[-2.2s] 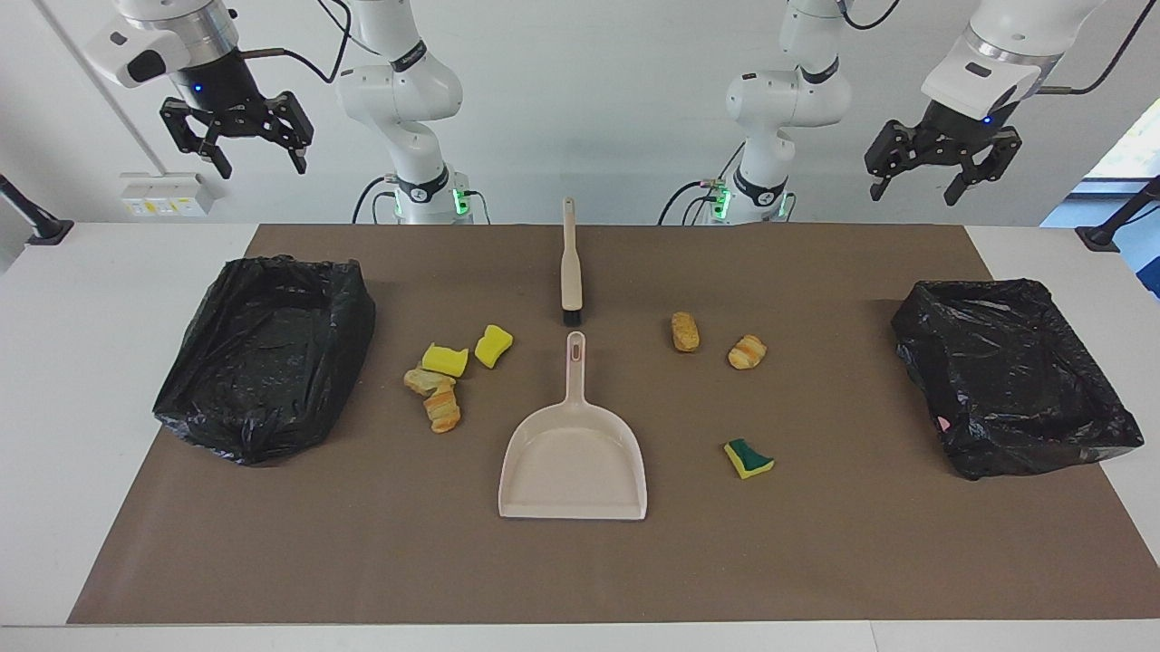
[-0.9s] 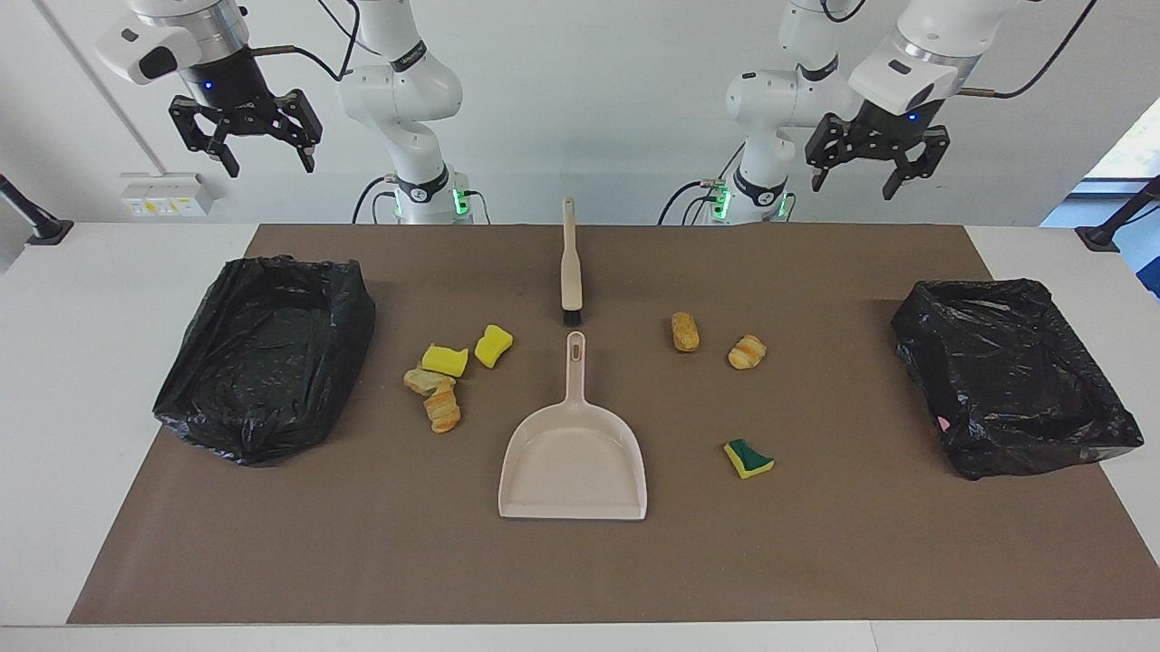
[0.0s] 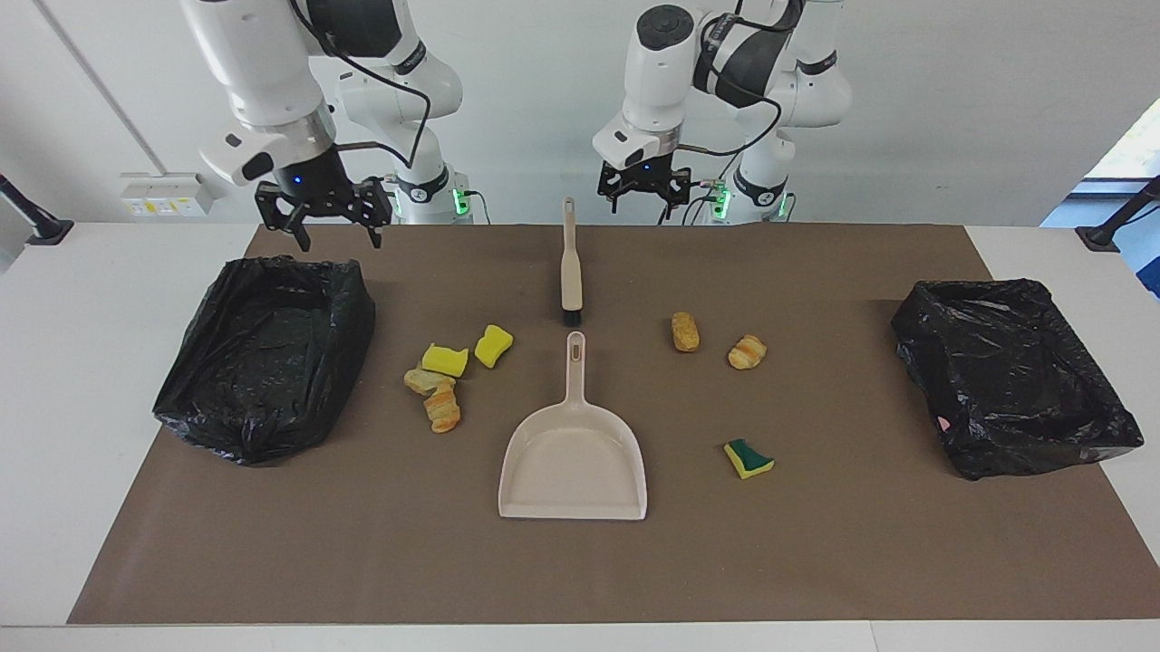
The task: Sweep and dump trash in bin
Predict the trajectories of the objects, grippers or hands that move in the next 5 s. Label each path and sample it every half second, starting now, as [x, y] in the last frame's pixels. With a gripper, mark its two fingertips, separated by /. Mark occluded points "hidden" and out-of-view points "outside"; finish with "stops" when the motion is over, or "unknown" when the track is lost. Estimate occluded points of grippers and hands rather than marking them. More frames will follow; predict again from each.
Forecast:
beige dustpan: [573, 453] [573, 453] [573, 453] [573, 453] [573, 453] [573, 452] [577, 450] [582, 445] [575, 423] [566, 395] [572, 372]
beige hand brush: [571, 268] [571, 268] [571, 268] hidden hidden hidden [629, 266] [703, 288] [761, 349] [789, 438] [792, 460]
robot's left gripper: [617, 210]/[666, 216] [570, 221]/[613, 227] [554, 229]/[594, 236] [557, 233]/[576, 235] [562, 233]/[573, 235] [576, 226]/[588, 227] [624, 223]/[636, 224] [707, 234]/[720, 237] [779, 292]/[794, 296] [812, 382]/[828, 390] [835, 419]/[848, 429]
robot's right gripper: [309, 247]/[375, 244] [409, 328]/[468, 330] [500, 338]/[556, 342] [545, 366]/[598, 367] [547, 376]/[598, 378] [559, 378]/[590, 379] [571, 377]/[588, 377] [566, 374]/[584, 372] [526, 349]/[544, 342] [492, 348]/[504, 336] [484, 341]/[492, 326]

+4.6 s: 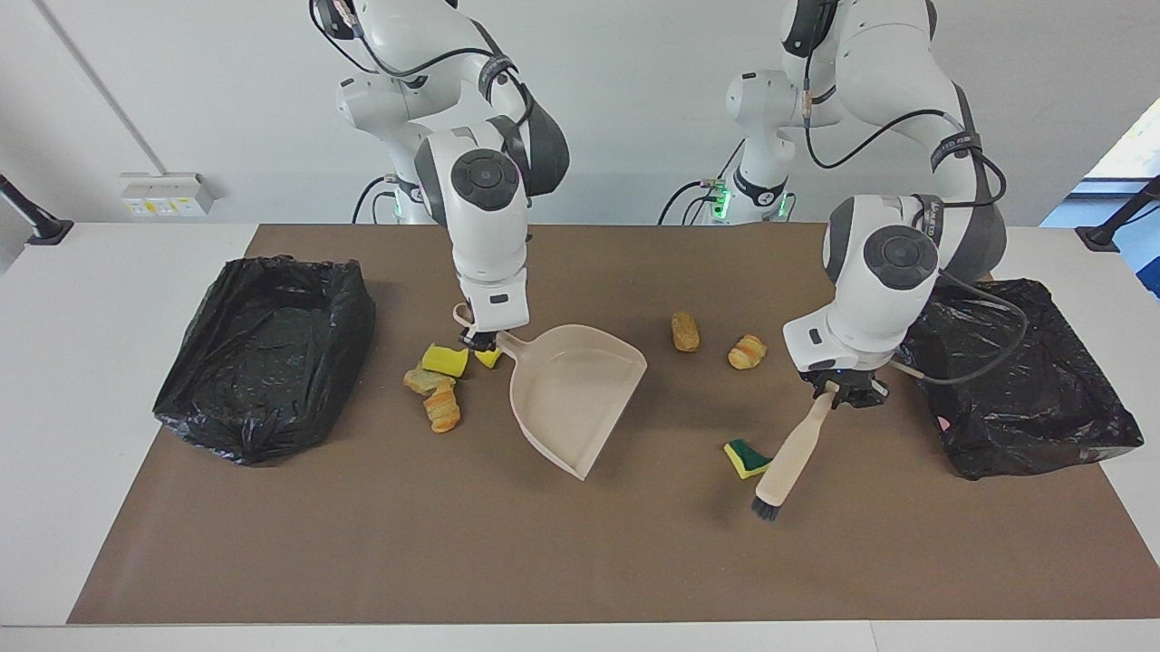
beige dustpan: [567, 388] [573, 368] [578, 348] [582, 335] [584, 326] stops
beige hand brush: [794, 453] [792, 462] [781, 450] [766, 406] [758, 369] [768, 346] [777, 335] [752, 332] [713, 324] [688, 314] [658, 308]
brown bread roll: [685, 331] [685, 331] [685, 331] [685, 331] [685, 331] [685, 331] [685, 331] [681, 330] [663, 321] [644, 310] [625, 293]
small croissant: [747, 351] [747, 351] [747, 351] [747, 351] [746, 350] [744, 346] [742, 344] [723, 341] [687, 333] [661, 325] [620, 314]
green and yellow sponge: [749, 458] [749, 458] [743, 444] [730, 402] [721, 372] [734, 364] [750, 363] [729, 362] [688, 354] [662, 345] [626, 338]
robot's left gripper: [819, 395]/[834, 403] [839, 423]/[852, 433] [832, 419]/[842, 432] [825, 374]/[833, 386] [796, 334]/[806, 344] [787, 292]/[801, 297] [778, 280]/[792, 279] [750, 281]/[763, 281] [702, 275]/[714, 277] [683, 267]/[695, 268] [651, 260]/[664, 261]
robot's right gripper: [490, 348]/[500, 334] [490, 339]/[497, 324] [503, 328]/[509, 315] [513, 312]/[517, 298] stops

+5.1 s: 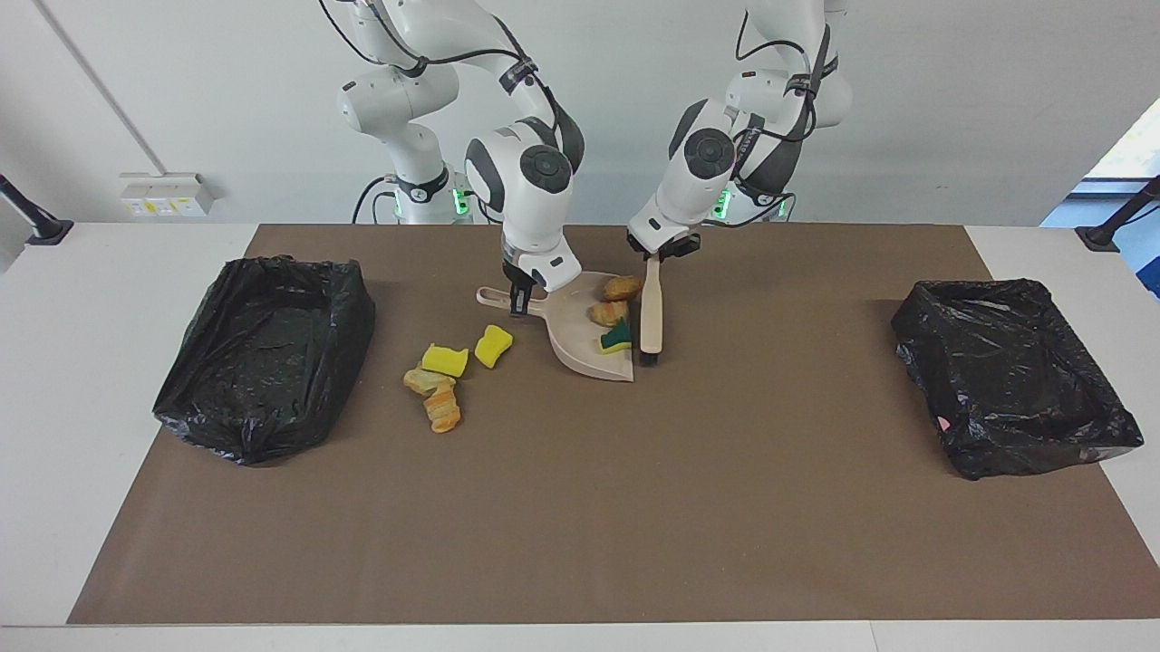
beige dustpan: [584, 321] [580, 321] [578, 322] [559, 328] [509, 334] [415, 331] [308, 324] [224, 324] [195, 330] [195, 330] [191, 312]
beige hand brush: [651, 306] [635, 315] [648, 304] [662, 283] [649, 260] [629, 251] stops
brown bread roll: [620, 288] [613, 288] [613, 290] [601, 298] [560, 301] [477, 296] [377, 289] [295, 291] [285, 315] [291, 334] [291, 339]
small croissant: [609, 312] [596, 312] [594, 313] [580, 319] [535, 324] [449, 320] [349, 313] [264, 313] [243, 321] [252, 325] [262, 322]
green and yellow sponge: [616, 337] [609, 342] [608, 344] [590, 352] [540, 361] [444, 359] [336, 351] [258, 349] [245, 357] [252, 363] [260, 366]
robot's left gripper: [645, 259]/[658, 261] [629, 265]/[641, 267] [626, 258]/[639, 260] [649, 237]/[662, 236] [632, 220]/[643, 218] [612, 215]/[623, 214] [610, 213]/[621, 213] [609, 212]/[631, 213] [605, 215]/[643, 217] [630, 232]/[675, 236] [705, 254]/[760, 259]
robot's right gripper: [516, 316]/[518, 303] [512, 317]/[514, 304] [511, 317]/[513, 304] [494, 322]/[497, 309] [439, 321]/[445, 307] [338, 312]/[348, 297] [217, 299]/[229, 285] [118, 291]/[132, 277] [88, 298]/[99, 283] [90, 304]/[100, 287] [91, 272]/[102, 256]

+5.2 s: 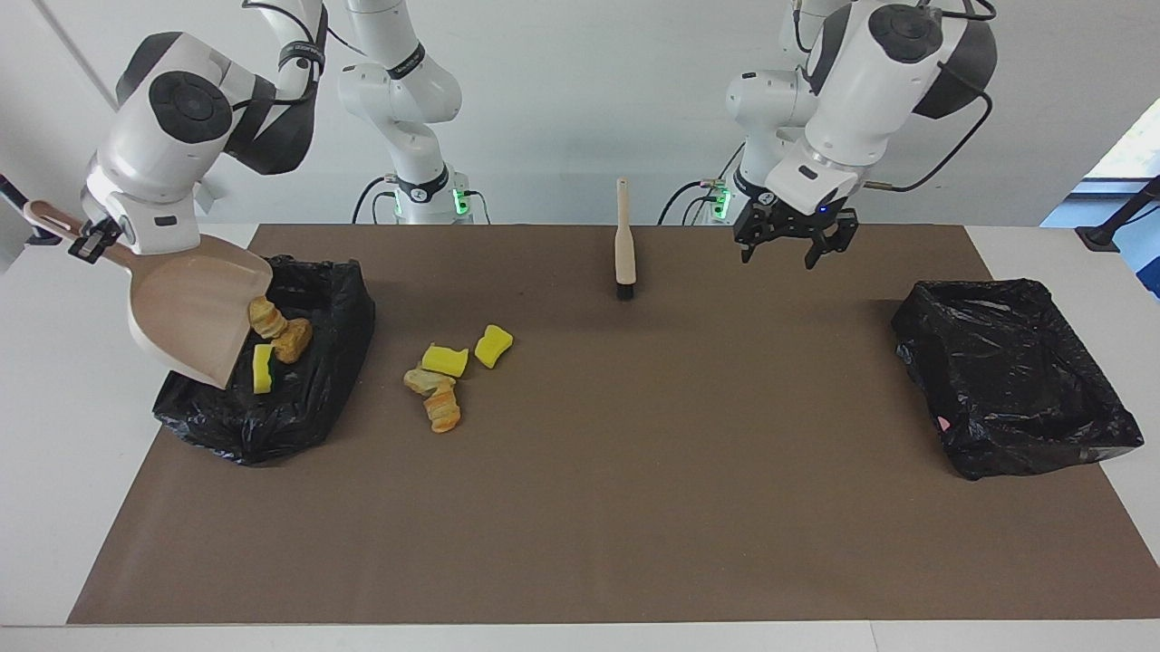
beige dustpan: [187, 299] [214, 272] [337, 311] [480, 342] [553, 359] [604, 383] [623, 406] [623, 417] stops
robot's left gripper: [748, 259]/[806, 264] [848, 222]/[913, 228] [865, 202]/[933, 209] [873, 202]/[940, 208] [863, 201]/[931, 208] [863, 201]/[931, 208] [863, 201]/[931, 208] [864, 202]/[932, 209] [863, 206]/[930, 214] [780, 284]/[845, 295] [667, 351]/[724, 357]
robot's right gripper: [84, 253]/[96, 237] [115, 210]/[132, 197] [268, 236]/[287, 227] [444, 266]/[461, 262] [525, 280]/[543, 278] [590, 310]/[608, 309] [614, 332]/[631, 332] [615, 344]/[631, 344] [599, 336]/[650, 336] [576, 276]/[629, 277] [581, 215]/[628, 213]

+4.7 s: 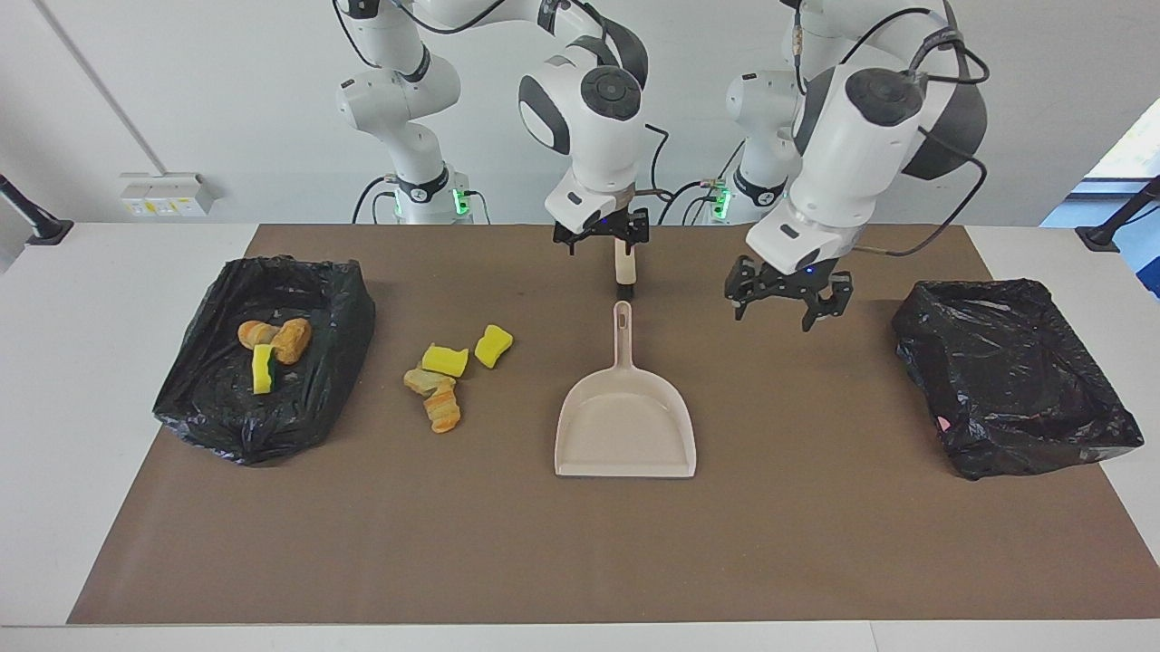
beige dustpan: [623, 417] [623, 417] [623, 417] [623, 417] [634, 411] [640, 404] [633, 390] [619, 376] [606, 357] [601, 347] [600, 341]
beige hand brush: [623, 246] hidden hidden hidden hidden [621, 242] [598, 238] [526, 247] [446, 300] [412, 337] [406, 366]
robot's left gripper: [744, 314]/[806, 324] [633, 353]/[686, 359] [595, 349]/[644, 353] [600, 357]/[639, 360] [624, 361]/[641, 363] [673, 350]/[687, 359] [687, 353]/[694, 367] [673, 350]/[679, 363] [656, 330]/[660, 344] [654, 324]/[658, 337] [651, 315]/[655, 328]
robot's right gripper: [574, 252]/[625, 253] [582, 202]/[627, 201] [604, 207]/[645, 208] [604, 211]/[645, 212] [612, 208]/[639, 208] [619, 209]/[630, 209] [601, 189]/[612, 190] [527, 196]/[539, 197] [436, 246]/[449, 248] [376, 291]/[390, 291] [386, 306]/[400, 305]

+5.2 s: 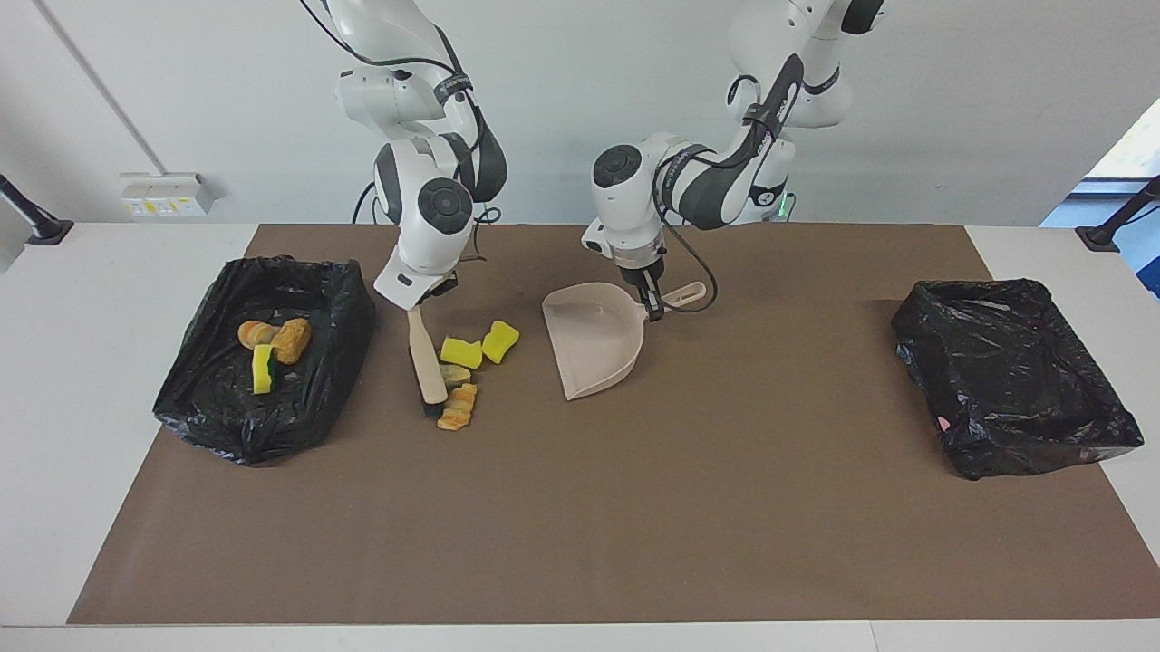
beige dustpan: [598, 335] [598, 325] [598, 324] [601, 326] [606, 330] [607, 337] [608, 340] [609, 340] [614, 335] [652, 345] [722, 341]
beige hand brush: [424, 357] [469, 342] [516, 326] [542, 315] [546, 317] [524, 336] [532, 347] [551, 324] [548, 307] [513, 304] [504, 303]
yellow sponge: [460, 353] [512, 339] [569, 338] [595, 338] [613, 338] [616, 344] [616, 346] [629, 335] [634, 332] [672, 343] [744, 341]
yellow sponge: [500, 340] [529, 321] [553, 307] [563, 306] [573, 305] [574, 311] [575, 313] [579, 309] [590, 303] [628, 311] [697, 303]
pale bread piece: [449, 375] [496, 357] [543, 344] [569, 337] [588, 338] [592, 344] [593, 346] [604, 333] [614, 332] [648, 340] [717, 335]
golden croissant: [457, 407] [492, 398] [537, 385] [562, 378] [577, 378] [582, 385] [586, 386] [600, 362] [597, 355] [629, 363] [695, 359]
robot's left gripper: [649, 309]/[654, 321] [648, 298]/[652, 310] [648, 298]/[653, 310] [649, 299]/[654, 311] [653, 303]/[659, 315] [657, 309]/[663, 321] [659, 313]/[665, 325] [659, 313]/[665, 325] [665, 317]/[669, 329] [705, 332]/[707, 345] [778, 328]/[781, 342]
robot's right gripper: [403, 302]/[416, 301] [453, 290]/[466, 288] [496, 276]/[508, 273] [528, 264]/[540, 260] [527, 253]/[538, 249] [491, 274]/[503, 270] [502, 309]/[514, 303] [515, 276]/[526, 270] [516, 259]/[526, 252] [486, 251]/[498, 245] [495, 246]/[508, 245]

